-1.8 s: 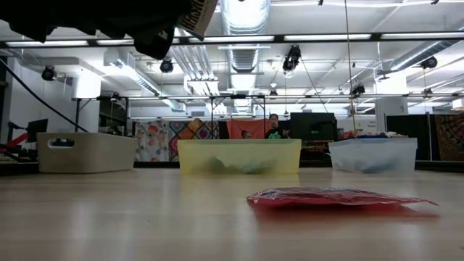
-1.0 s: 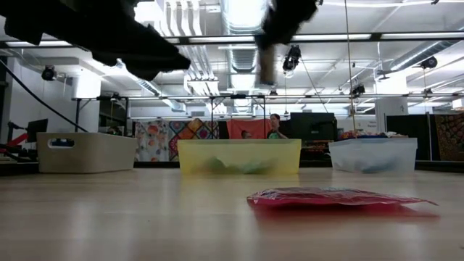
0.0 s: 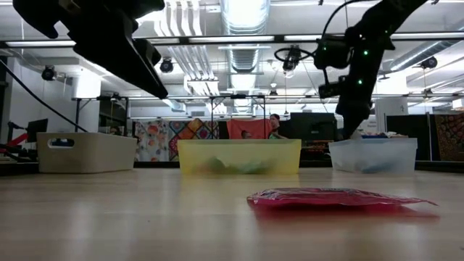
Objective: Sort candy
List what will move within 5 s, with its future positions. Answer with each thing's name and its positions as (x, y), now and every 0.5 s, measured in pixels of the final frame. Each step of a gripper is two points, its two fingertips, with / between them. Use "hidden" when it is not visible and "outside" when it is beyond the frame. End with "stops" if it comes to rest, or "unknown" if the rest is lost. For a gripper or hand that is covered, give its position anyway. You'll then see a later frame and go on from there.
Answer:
purple and red candy packet: hidden hidden hidden hidden hidden hidden hidden (49, 126) (113, 93) (178, 59) (178, 62)
robot's left gripper: (162, 93)/(154, 88) (146, 101)/(138, 93) (48, 112)/(36, 93) outside outside outside outside (102, 104)/(102, 103) (170, 59)/(170, 59) (175, 56)/(175, 56) (174, 61)/(174, 61)
robot's right gripper: (345, 133)/(345, 132) (344, 129)/(348, 126) (317, 100)/(321, 103) (301, 59)/(302, 69) (297, 75)/(298, 83) (290, 82)/(291, 90) (290, 81)/(290, 88) (248, 74)/(250, 82) (204, 40)/(214, 54) (192, 38)/(203, 49) (188, 43)/(201, 53)

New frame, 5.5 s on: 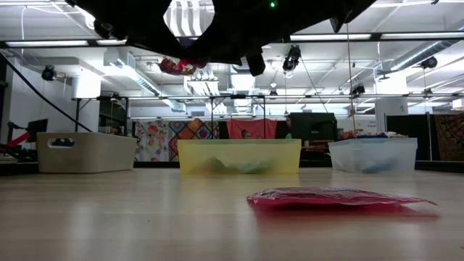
purple and red candy packet: (183, 59) (209, 85) (235, 111) hidden hidden hidden hidden hidden hidden hidden hidden
long red candy packet: (335, 198) (335, 198) (335, 198) (335, 198) (335, 198) (335, 198) (335, 198) (335, 198) (335, 198) (327, 197) (311, 189)
robot's left gripper: (182, 52)/(182, 52) (177, 58)/(182, 58) (164, 61)/(169, 61) (170, 65)/(169, 61) (161, 61)/(160, 57) (169, 57)/(168, 53) (172, 56)/(172, 53) stops
robot's right gripper: (191, 56)/(194, 59) (200, 66)/(200, 66) (236, 101)/(236, 101) (248, 118)/(249, 119) (246, 111)/(253, 113) (229, 57)/(231, 66) (280, 43)/(273, 57) (320, 45)/(307, 70) (356, 143)/(339, 151) (363, 205)/(345, 197) (358, 256)/(349, 245)

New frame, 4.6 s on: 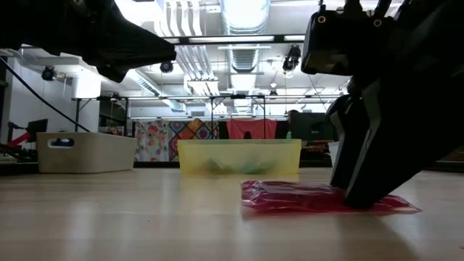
long red candy packet: (325, 197) (308, 187) (258, 112) (234, 74) (218, 45) (214, 35) (200, 45) (166, 72) (133, 100) (113, 116) hidden
robot's left gripper: (174, 54)/(173, 51) (174, 53)/(174, 50) (186, 22)/(185, 18) outside (173, 32)/(170, 23) (198, 43)/(199, 27) (209, 34)/(209, 33) (207, 37)/(207, 37) (147, 93)/(147, 93) (106, 117)/(106, 117) (103, 128)/(103, 128)
robot's right gripper: (363, 225)/(345, 212) (351, 249)/(347, 244) (282, 133)/(282, 133) (237, 76)/(237, 76) (234, 64)/(234, 64) (225, 50)/(225, 50) (224, 50)/(225, 50) (223, 55)/(227, 58) (231, 49)/(238, 53) (231, 56)/(238, 60) (231, 57)/(238, 61)

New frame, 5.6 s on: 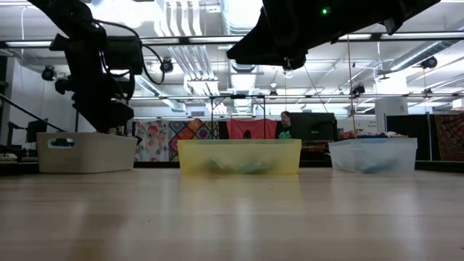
robot's left gripper: (100, 128)/(105, 131) (130, 88)/(133, 89) (121, 69)/(119, 67) (120, 66)/(118, 64) (114, 63)/(110, 60) (114, 66)/(110, 63) (114, 71)/(111, 68) (113, 66)/(108, 63) (116, 73)/(112, 69) (116, 76)/(112, 72) (116, 76)/(112, 73)
robot's right gripper: (231, 57)/(238, 61) (230, 50)/(235, 55) (274, 56)/(274, 60) (315, 72)/(314, 75) (332, 61)/(330, 63) (344, 57)/(343, 59) (363, 58)/(361, 60) (363, 76)/(361, 76) stops

